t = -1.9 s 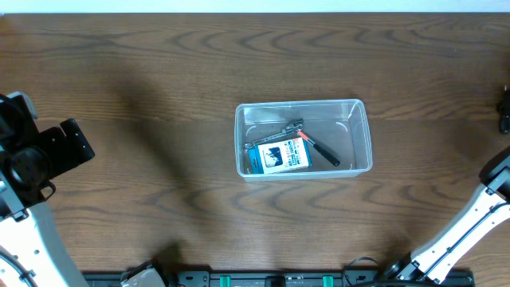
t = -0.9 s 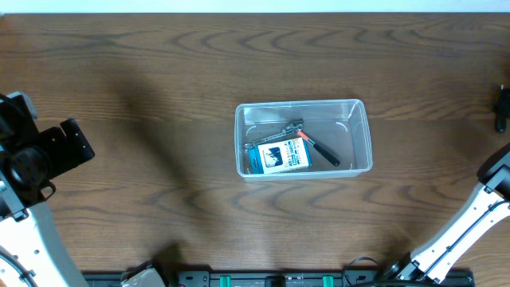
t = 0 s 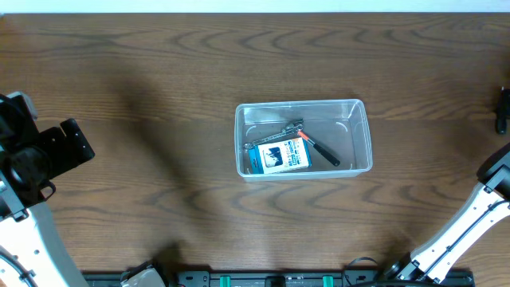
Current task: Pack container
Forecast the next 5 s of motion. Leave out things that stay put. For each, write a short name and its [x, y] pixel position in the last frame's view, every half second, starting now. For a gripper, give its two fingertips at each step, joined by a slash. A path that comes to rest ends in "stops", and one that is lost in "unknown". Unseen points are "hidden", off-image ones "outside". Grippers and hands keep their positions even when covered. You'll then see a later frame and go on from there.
black and yellow screwdriver: [502, 110] [508, 84] [443, 39] [385, 39] [329, 49] [273, 60] [273, 86] [276, 104] [280, 123] [283, 136] [284, 133]
robot's right gripper: [499, 110]/[504, 111] [505, 82]/outside [444, 33]/[449, 32] [361, 36]/[365, 33] [308, 46]/[312, 42] [270, 63]/[274, 59] [269, 90]/[272, 86] [259, 110]/[262, 106] [277, 129]/[280, 124] [280, 141]/[283, 135] [285, 138]/[286, 131]

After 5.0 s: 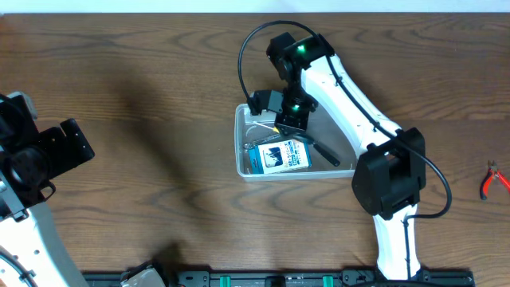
black and yellow screwdriver: [284, 133] [284, 140] [281, 148] [277, 156] [275, 160] stops
robot's right gripper: [285, 138]/[286, 131] [286, 142]/[287, 134] [284, 147]/[292, 122] [334, 82]/[372, 58] [414, 92]/[466, 97] [439, 99]/[492, 113] [453, 170]/[503, 198] [452, 160]/[502, 177] [453, 151]/[498, 166] [449, 156]/[491, 167] [459, 176]/[498, 192]

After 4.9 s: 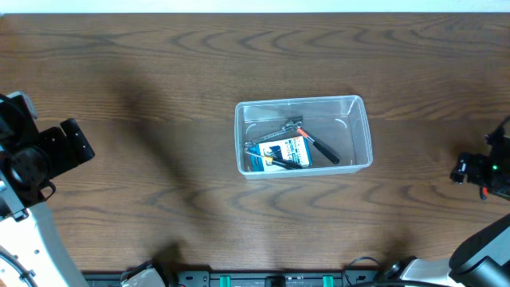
robot's right gripper: [452, 175]/[491, 190] [473, 176]/outside [455, 181]/[489, 197] [459, 177]/[493, 193] [460, 174]/[494, 192] [462, 172]/[494, 192] [462, 172]/[494, 194] [463, 171]/[495, 192] [465, 171]/[489, 187] [469, 174]/[486, 185] [471, 174]/[484, 186]

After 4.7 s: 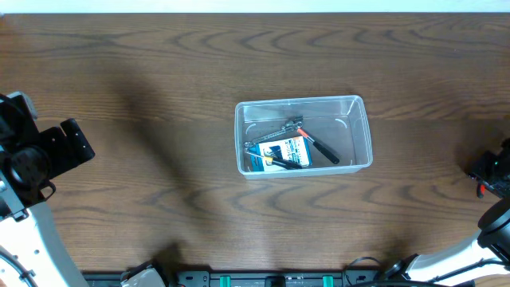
red-handled pliers: [492, 179] [492, 179] [492, 179] [494, 179] [501, 170] [490, 129] [431, 69] [339, 76] [324, 99] [308, 122] [298, 137]
robot's right gripper: [470, 174]/[485, 185] [472, 175]/[485, 186] [477, 178]/[487, 188] [482, 181]/[487, 186] [494, 174]/[497, 176] [492, 129]/[495, 130] [419, 75]/[422, 74] [327, 91]/[329, 89] [301, 125]/[303, 122] [301, 139]/[303, 135] [300, 145]/[303, 138]

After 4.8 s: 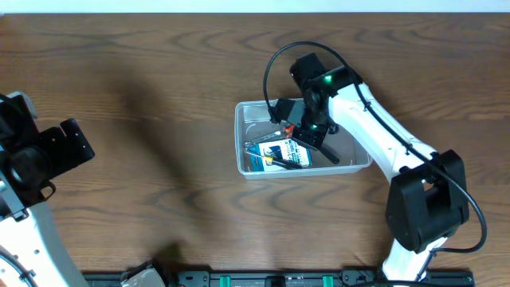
robot's right gripper: [301, 145]/[302, 140] [296, 148]/[304, 132] [314, 96]/[351, 70] [434, 96]/[505, 93] [488, 186]/outside [447, 187]/[504, 197] [427, 191]/[480, 196] [436, 199]/[490, 208] [428, 183]/[484, 193] [398, 158]/[448, 161] [384, 156]/[430, 157]

